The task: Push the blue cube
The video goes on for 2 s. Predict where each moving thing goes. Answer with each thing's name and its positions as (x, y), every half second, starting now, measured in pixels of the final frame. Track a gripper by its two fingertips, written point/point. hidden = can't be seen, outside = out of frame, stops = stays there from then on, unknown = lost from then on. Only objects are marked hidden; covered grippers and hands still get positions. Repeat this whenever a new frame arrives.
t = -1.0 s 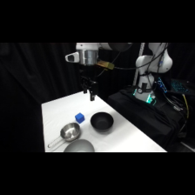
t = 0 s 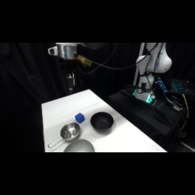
black robot gripper: (71, 94)/(70, 90) (71, 99)/(71, 98) (74, 108)/(73, 106) (76, 113)/(76, 112) (77, 114)/(76, 113)

